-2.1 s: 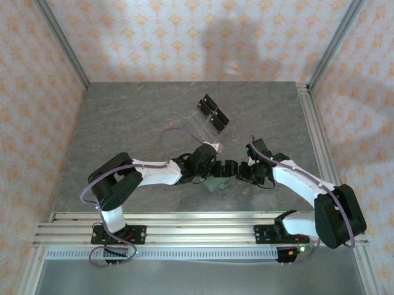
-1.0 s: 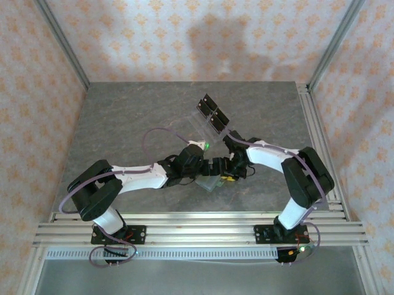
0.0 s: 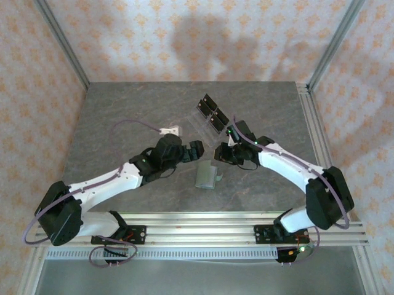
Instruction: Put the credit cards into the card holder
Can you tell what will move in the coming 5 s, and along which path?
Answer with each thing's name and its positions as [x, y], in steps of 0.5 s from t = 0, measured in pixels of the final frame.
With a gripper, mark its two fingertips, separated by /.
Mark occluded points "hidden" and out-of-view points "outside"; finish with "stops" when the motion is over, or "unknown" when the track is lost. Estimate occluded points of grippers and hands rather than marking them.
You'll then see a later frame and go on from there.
robot's left gripper: [181, 149]/[201, 145] [162, 152]/[183, 149] [163, 158]/[184, 157] [176, 173]/[197, 177] [179, 176]/[199, 180] stops
robot's right gripper: [216, 157]/[221, 158] [202, 172]/[206, 172] [208, 175]/[211, 175] [210, 175]/[213, 176] [210, 175]/[213, 176] [211, 173]/[215, 173] [220, 167]/[226, 168] [222, 170]/[227, 171] [223, 174]/[226, 175] [223, 175]/[223, 175] [217, 174]/[217, 174]

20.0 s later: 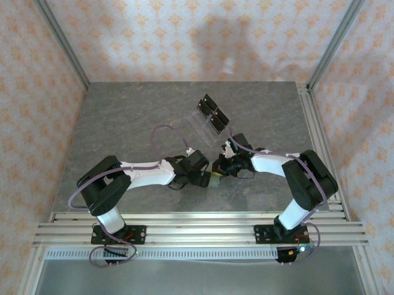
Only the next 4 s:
robot's left gripper: [185, 172]/[205, 178] [185, 172]/[205, 178] [185, 172]/[205, 178] [180, 159]/[202, 163] [127, 127]/[154, 124] [96, 143]/[120, 136] [111, 140]/[133, 136] [117, 138]/[139, 136] [118, 138]/[139, 135]
robot's right gripper: [212, 172]/[212, 172] [213, 173]/[213, 173] [209, 169]/[213, 171] [201, 145]/[211, 150] [240, 116]/[258, 126] [274, 128]/[296, 136] [269, 136]/[290, 142] [268, 134]/[289, 139] [266, 133]/[286, 138]

